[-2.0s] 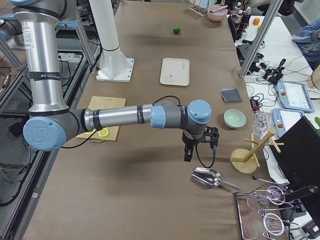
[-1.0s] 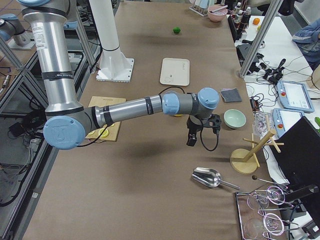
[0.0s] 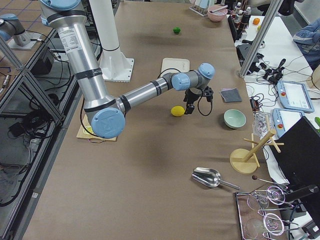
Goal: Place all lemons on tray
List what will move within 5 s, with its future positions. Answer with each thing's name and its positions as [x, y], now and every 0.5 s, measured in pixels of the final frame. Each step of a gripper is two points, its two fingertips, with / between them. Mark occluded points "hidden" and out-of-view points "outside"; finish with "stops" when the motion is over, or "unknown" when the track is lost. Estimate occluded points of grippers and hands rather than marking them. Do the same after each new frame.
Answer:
yellow lemon: [178, 111] [178, 111] [178, 111] [178, 111] [178, 111] [178, 99] [178, 86] [178, 76] [179, 77] stops
robot's left gripper: outside [184, 6]/[183, 11] [186, 17]/[185, 22] [185, 22]/[184, 27] [182, 26]/[181, 31] [180, 27]/[180, 31] [179, 27]/[178, 31] [177, 29]/[176, 33] [174, 30]/[174, 32] [173, 27]/[173, 29] [178, 30]/[177, 32]
robot's right gripper: [184, 102]/[185, 114] [179, 101]/[180, 112] [178, 104]/[179, 115] [177, 106]/[179, 116] [178, 107]/[179, 115] [183, 95]/[184, 103] [182, 78]/[182, 85] [179, 72]/[179, 79] [179, 74]/[179, 81] [180, 72]/[180, 82] [188, 74]/[188, 85]

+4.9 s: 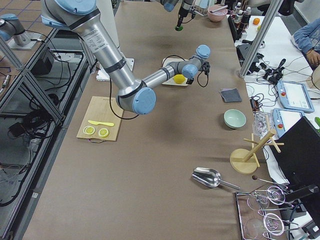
green lemon: [179, 28] [180, 43] [177, 53] [173, 60] [173, 63] stops
robot's left gripper: [177, 28]/[176, 30] [179, 43]/[178, 45] [174, 56]/[173, 58] [171, 61]/[170, 63] [174, 58]/[173, 61] [185, 46]/[184, 50] [189, 23]/[187, 31] [191, 1]/[189, 9] outside outside outside
robot's right gripper: [186, 73]/[187, 83] [188, 84]/[189, 96] [185, 99]/[186, 112] [190, 115]/[190, 129] [189, 130]/[188, 145] [185, 139]/[183, 156] [184, 143]/[182, 160] [183, 145]/[180, 162] [182, 146]/[179, 163] [180, 147]/[177, 164] [179, 147]/[176, 164]

